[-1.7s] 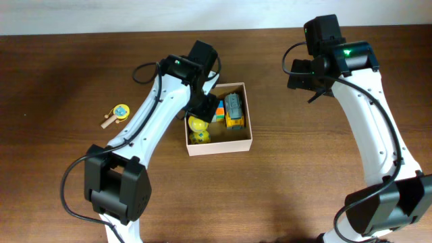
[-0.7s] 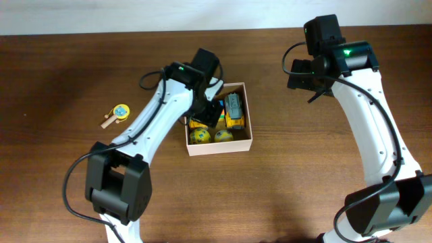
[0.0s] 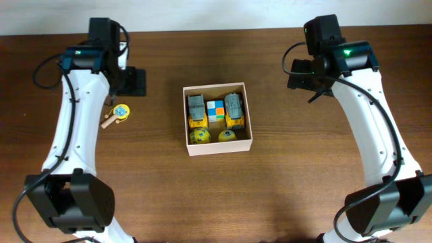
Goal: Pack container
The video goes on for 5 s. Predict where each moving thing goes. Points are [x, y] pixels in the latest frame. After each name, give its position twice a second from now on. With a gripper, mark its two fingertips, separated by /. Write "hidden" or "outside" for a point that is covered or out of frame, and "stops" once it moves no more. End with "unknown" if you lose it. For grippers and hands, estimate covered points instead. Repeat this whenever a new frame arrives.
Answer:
yellow rattle drum with wooden handle: [117, 115] [117, 115] [117, 115] [117, 115] [117, 115] [119, 115] [120, 115] [122, 115] [123, 113] [125, 92] [155, 83]
robot's left gripper: [107, 93]/[141, 94] [94, 102]/[126, 108] [94, 105]/[123, 112] [107, 117]/[132, 123] [109, 131]/[132, 136] [113, 133]/[126, 136] [117, 135]/[129, 135] [121, 135]/[126, 135] [122, 134]/[125, 134] [124, 114]/[127, 114] [149, 89]/[152, 89]

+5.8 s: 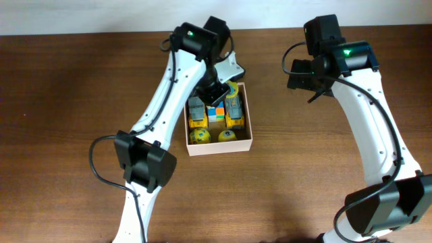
yellow rattle drum with wooden handle: [228, 94] [232, 103] [238, 123] [235, 134] [238, 135] [239, 134] [240, 133] [240, 133] [239, 134] [238, 135] [237, 137]
robot's left gripper: [216, 105]/[218, 107] [218, 118]/[221, 119] [231, 136]/[234, 138] [223, 141]/[231, 147] [220, 139]/[231, 149] [225, 111]/[237, 121] [234, 102]/[242, 110] [233, 114]/[239, 118] [234, 120]/[237, 123] [234, 123]/[236, 125] [231, 128]/[232, 129]

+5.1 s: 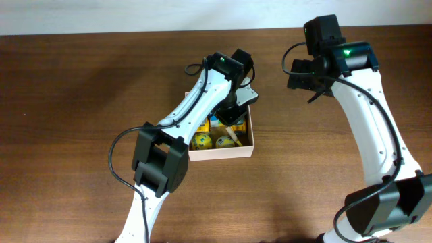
robot's left gripper: [231, 128]/[232, 129] [240, 95]/[241, 96] [216, 70]/[218, 71] [159, 61]/[191, 67] [160, 61]/[192, 67] [160, 61]/[192, 67] [144, 15]/[185, 23] outside [94, 51]/[140, 52] [94, 117]/[137, 115] [101, 143]/[141, 140]

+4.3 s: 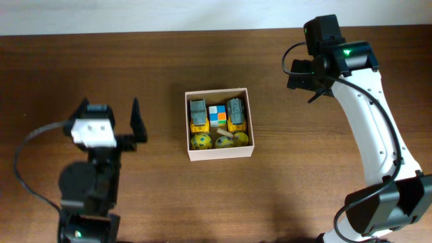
robot's left gripper: [91, 97]/[135, 95] [99, 137]/[140, 135] [101, 148]/[140, 146] [111, 156]/[148, 156] stops
robot's right gripper: [298, 81]/[333, 88] [298, 81]/[333, 88] [298, 81]/[333, 88] [298, 81]/[333, 88] [298, 81]/[333, 88] [298, 81]/[333, 88] [320, 71]/[363, 83] [330, 106]/[370, 118] [333, 129]/[368, 137] [312, 140]/[346, 143] [297, 148]/[330, 148]

